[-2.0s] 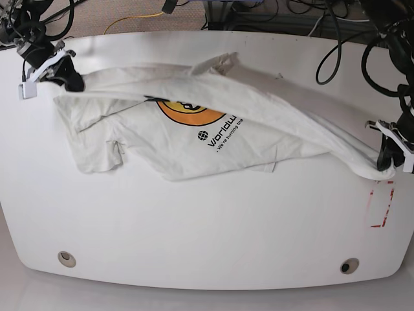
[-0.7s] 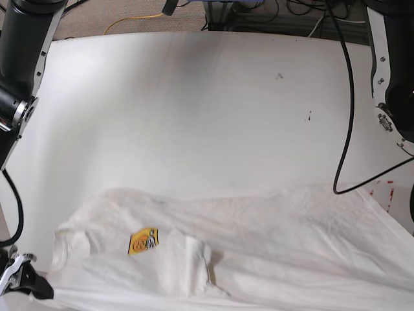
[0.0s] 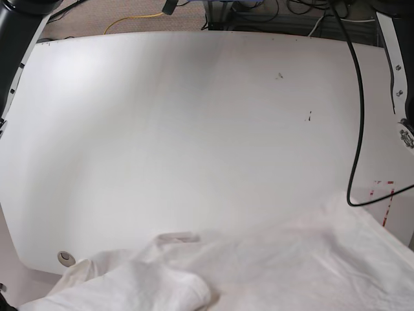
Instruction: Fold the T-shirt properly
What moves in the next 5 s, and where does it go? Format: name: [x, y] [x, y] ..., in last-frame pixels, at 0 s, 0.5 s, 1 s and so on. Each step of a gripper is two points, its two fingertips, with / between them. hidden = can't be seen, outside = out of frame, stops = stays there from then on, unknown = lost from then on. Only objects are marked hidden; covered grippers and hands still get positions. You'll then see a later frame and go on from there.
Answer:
white printed T-shirt: [252, 275] [209, 229] [182, 199] [179, 197] [179, 197] [179, 197] [179, 197] [180, 200] [194, 178] [215, 159] [215, 160]
robot's left gripper: outside [400, 231]/[396, 230] [390, 166]/[387, 164] [369, 180]/[353, 173] [340, 185]/[323, 185] [327, 188]/[312, 194] [307, 195]/[294, 200] [303, 192]/[302, 192] [343, 179]/[342, 180] [374, 158]/[373, 158] [377, 159]/[376, 159]
robot's right gripper: outside [51, 213]/[50, 213] [71, 141]/[70, 141] [77, 135]/[76, 135] [78, 135]/[77, 135] [77, 137]/[77, 137] [73, 137]/[73, 137] [67, 145]/[67, 145] [78, 121]/[77, 121] [72, 153]/[71, 153] [103, 169]/[99, 170]

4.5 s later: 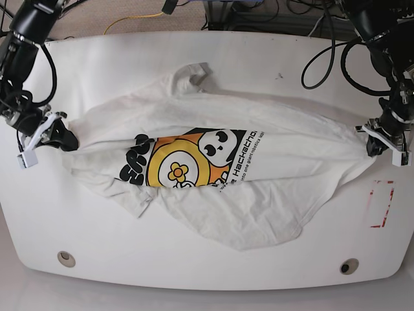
white printed T-shirt: [215, 159] [215, 160] [215, 161] [215, 162] [215, 162] [215, 162] [215, 162] [214, 159] [214, 154] [212, 156] [208, 168]
robot's left gripper: [374, 158]/[373, 158] [377, 159]/[376, 159] [377, 159]/[376, 159] [376, 159]/[375, 159] [376, 158]/[375, 159] [376, 158]/[375, 159] [376, 159]/[375, 159] [372, 160]/[370, 160] [373, 163]/[372, 163] [375, 129]/[374, 129] [371, 195]/[369, 195]
robot's right gripper: [72, 153]/[71, 153] [103, 169]/[99, 170] [110, 125]/[96, 125] [127, 125]/[113, 124] [125, 134]/[116, 133] [123, 147]/[114, 146] [125, 143]/[116, 142] [129, 137]/[128, 137] [122, 123]/[122, 123] [105, 86]/[105, 86] [72, 149]/[71, 149]

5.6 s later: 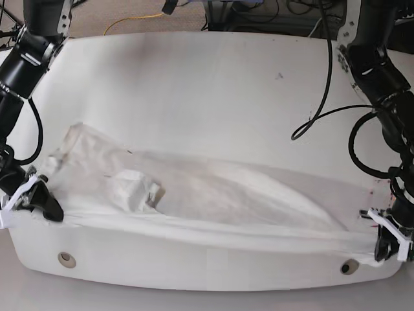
white printed T-shirt: [197, 201] [215, 235] [233, 269] [220, 238] [188, 189] [197, 161] [212, 135] [213, 126] [213, 118] [214, 113] [215, 111]
robot's left gripper: [384, 263]/[383, 262] outside outside [407, 280]/[406, 280] [373, 202]/[372, 202] [363, 126]/[362, 126] [374, 77]/[372, 76] [376, 57]/[374, 57] [377, 43]/[376, 43] [369, 26]/[367, 26] [368, 21]/[366, 21]
robot's right gripper: [56, 223]/[56, 223] [49, 304]/[48, 304] outside [47, 264]/[46, 264] [53, 188]/[52, 188] [64, 127]/[64, 127] [74, 88]/[74, 88] [77, 72]/[76, 72] [75, 52]/[75, 52] [73, 53]/[72, 53] [73, 57]/[72, 57]

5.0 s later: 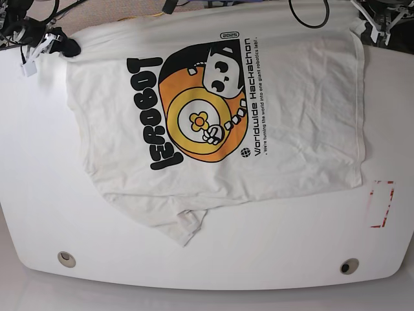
white printed T-shirt: [215, 111] [213, 126] [219, 141] [219, 144] [231, 138] [231, 138] [231, 138] [231, 138] [231, 138] [232, 139] [233, 142]
robot's left gripper: [368, 21]/[366, 21] [373, 61]/[372, 61] [385, 93]/[383, 93] [384, 117]/[383, 116] [389, 117]/[370, 113] [399, 127]/[380, 124] outside/[399, 129] outside/[413, 126] outside/[413, 126] outside outside/[413, 130]
robot's right gripper: [73, 57]/[72, 57] [74, 85]/[74, 85] [83, 114]/[83, 114] [83, 117]/[82, 117] [85, 109]/[72, 106] [108, 70]/[95, 71] [134, 65]/[118, 66] [158, 67]/[142, 70] [153, 64]/[152, 64] [144, 71]/[143, 72] [139, 103]/[139, 103]

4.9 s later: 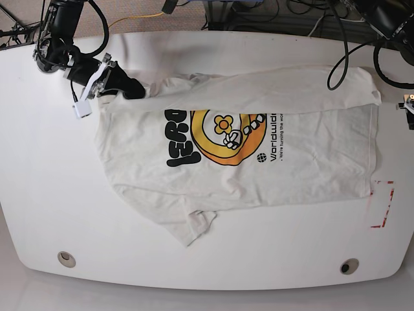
white printed T-shirt: [233, 142] [233, 141] [233, 142] [233, 142] [233, 142] [233, 142] [233, 142] [231, 144] [227, 146] [225, 146] [222, 146]
robot's left gripper: outside/[413, 132] outside/[409, 121] [413, 94]/[395, 92] [402, 81]/[385, 79] [380, 76]/[362, 74] [374, 69]/[355, 66] [374, 79]/[358, 77] [375, 95]/[372, 95] [390, 121]/[387, 121] [384, 126]/[382, 126] [377, 131]/[372, 132]
robot's right gripper: [139, 98]/[139, 98] [137, 115]/[136, 115] [136, 119]/[136, 119] [136, 115]/[136, 116] [136, 115]/[136, 115] [136, 115]/[136, 115] [136, 114]/[136, 115] [136, 116]/[136, 116] [126, 122]/[126, 122] [122, 123]/[122, 123] [115, 122]/[111, 123]

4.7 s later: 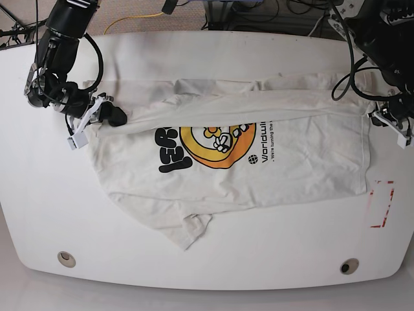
white printed T-shirt: [224, 146] [221, 146] [219, 146] [219, 146] [219, 146] [219, 146] [219, 146] [220, 138] [222, 127] [224, 116] [224, 113]
robot's left gripper: [380, 126]/[377, 127] [381, 134]/[370, 137] [392, 133]/[376, 133] [377, 100]/[360, 99] [381, 102]/[364, 99] [370, 96]/[353, 93] [365, 91]/[349, 89] [360, 91]/[356, 90] [375, 76]/[372, 75] [384, 68]/[370, 64] [394, 80]/[376, 72]
robot's right gripper: [122, 125]/[121, 126] [115, 122]/[101, 124] [100, 116]/[76, 123] [94, 97]/[67, 102] [102, 102]/[75, 106] [101, 100]/[82, 101] [101, 100]/[82, 101] [95, 98]/[93, 98] [94, 66]/[92, 66] [94, 55]/[92, 55] [95, 63]/[69, 69]

